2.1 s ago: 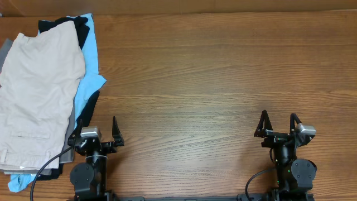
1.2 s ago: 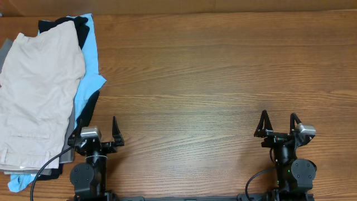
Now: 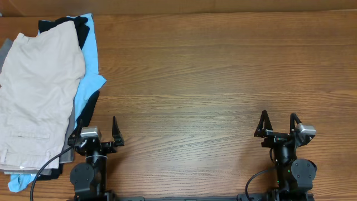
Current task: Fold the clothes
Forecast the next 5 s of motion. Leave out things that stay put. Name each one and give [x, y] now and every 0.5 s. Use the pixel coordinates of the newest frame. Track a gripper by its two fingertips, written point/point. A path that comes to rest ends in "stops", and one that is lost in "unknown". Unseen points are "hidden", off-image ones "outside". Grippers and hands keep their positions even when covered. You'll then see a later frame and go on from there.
beige shorts: [38, 98] [38, 98] [38, 98] [38, 98] [38, 98] [38, 98] [38, 98] [38, 98] [39, 97] [56, 92] [128, 77]
robot's left gripper: [83, 121]/[114, 118] [83, 121]/[114, 118] [81, 122]/[112, 118] [74, 113]/[108, 111] [58, 64]/[96, 66] [26, 52]/[60, 50] outside/[16, 82] outside/[7, 97] [7, 104]/[7, 104] [48, 49]/[49, 49] [196, 40]/[196, 40]
robot's right gripper: [265, 111]/[292, 114] [265, 111]/[292, 114] [265, 110]/[292, 113] [265, 107]/[296, 103] [260, 61]/[290, 60] [238, 57]/[259, 59] [236, 65]/[257, 69] [237, 69]/[258, 73] [237, 65]/[258, 68] [243, 62]/[260, 66] [299, 49]/[316, 62]

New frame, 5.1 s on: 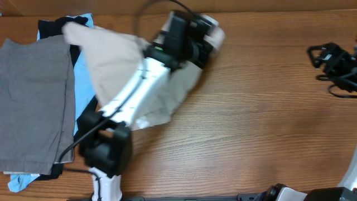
beige shorts: [142, 74] [177, 77] [177, 77] [180, 79] [187, 83] [193, 89] [198, 98] [199, 99] [213, 101] [241, 100] [247, 100]
robot's left gripper: [218, 51]/[218, 51] [227, 51]/[248, 65] [116, 6]/[146, 10] [106, 17]/[135, 20] [112, 21]/[140, 26] [117, 24]/[145, 29] [122, 23]/[149, 32] [139, 20]/[163, 34] [150, 18]/[173, 31] [180, 37]/[198, 53] [170, 48]/[189, 59]
robot's right gripper: [312, 51]/[329, 65] [332, 57]/[348, 74] [236, 63]/[258, 66] [197, 81]/[216, 80] [235, 108]/[235, 108] [243, 124]/[245, 125] [232, 115]/[256, 129] [221, 107]/[243, 118] [244, 108]/[259, 123] [287, 92]/[301, 107] [285, 56]/[305, 70]

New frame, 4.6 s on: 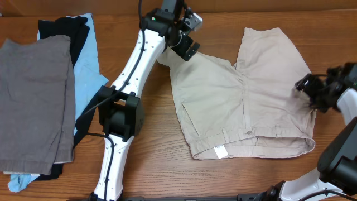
beige shorts: [247, 100] [247, 100] [247, 100] [247, 100] [247, 100] [247, 100] [247, 100] [232, 97] [202, 91] [184, 88] [197, 86]
robot's left gripper: [176, 36]/[195, 51] [166, 53]/[183, 61] [155, 44]/[171, 48] [169, 50]/[174, 51] [166, 51]/[175, 53] [162, 48]/[173, 50] [172, 49]/[172, 49] [135, 58]/[135, 58] [104, 52]/[106, 51] [101, 32]/[122, 31] [147, 4]/[171, 14]
robot's right gripper: [296, 84]/[312, 98] [273, 56]/[293, 69] [255, 57]/[276, 67] [256, 58]/[276, 68] [255, 59]/[276, 68] [255, 59]/[276, 68] [255, 59]/[276, 69] [250, 60]/[269, 68] [218, 80]/[237, 86] [203, 119]/[221, 124] [232, 107]/[244, 119]

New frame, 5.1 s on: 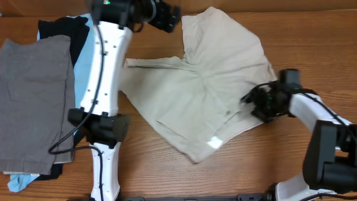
beige shorts: [203, 85] [224, 90] [225, 90] [225, 90] [225, 90] [225, 90] [224, 90] [224, 90] [224, 90] [208, 93] [190, 98]
robot's left gripper: [156, 6]/[179, 17] [171, 21]/[190, 32] [201, 23]/[215, 34] [202, 42]/[214, 52] [179, 55]/[193, 62] [130, 80]/[143, 79] [138, 48]/[156, 50] [188, 41]/[204, 50] [197, 44]/[210, 56] [171, 57]/[187, 67] [139, 81]/[159, 86]
robot's right gripper: [242, 101]/[253, 113] [273, 92]/[286, 106] [272, 62]/[291, 77] [267, 63]/[287, 77] [265, 63]/[285, 77] [243, 68]/[264, 81] [242, 85]/[262, 100] [244, 82]/[265, 97] [244, 80]/[265, 95] [246, 82]/[266, 97] [243, 103]/[262, 119]

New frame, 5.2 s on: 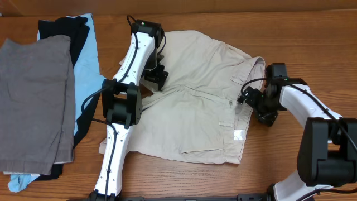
beige shorts: [184, 100] [184, 99] [198, 91] [213, 84] [215, 83] [215, 83] [215, 83] [215, 83] [211, 83] [207, 80] [206, 79]
robot's left gripper: [139, 84]/[161, 90] [143, 62]/[166, 68] [142, 35]/[168, 41] [142, 33]/[169, 40] [135, 23]/[165, 30] [127, 45]/[156, 51] [145, 104]/[167, 111] [150, 121]/[162, 125] [148, 118]/[148, 118] [130, 68]/[138, 70] [112, 59]/[142, 63]
robot's right gripper: [239, 103]/[258, 119] [237, 92]/[251, 102] [256, 78]/[256, 78] [266, 54]/[285, 68] [288, 41]/[312, 59] [283, 71]/[308, 90] [273, 74]/[297, 93] [269, 76]/[293, 93] [269, 75]/[293, 93] [269, 75]/[292, 92] [276, 83]/[301, 102]

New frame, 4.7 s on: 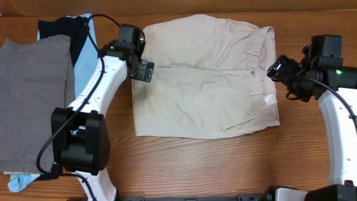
beige shorts: [206, 79] [206, 79] [206, 79] [206, 79] [206, 78] [206, 77] [211, 79] [213, 82] [214, 82] [215, 81] [216, 81]
robot's left gripper: [121, 68]/[146, 74] [109, 75]/[139, 77] [130, 110]/[148, 105] [134, 135]/[151, 125] [144, 129]/[145, 129] [139, 123]/[139, 123] [124, 94]/[124, 94] [118, 78]/[118, 78] [145, 46]/[145, 46] [154, 32]/[172, 31] [138, 40]/[163, 44]
robot's right gripper: [269, 70]/[291, 86] [284, 99]/[308, 123] [272, 112]/[291, 135] [265, 115]/[283, 136] [259, 125]/[276, 145] [260, 126]/[262, 128] [268, 127]/[268, 127] [275, 134]/[275, 134] [275, 104]/[275, 105] [274, 80]/[281, 89] [272, 87]/[293, 106]

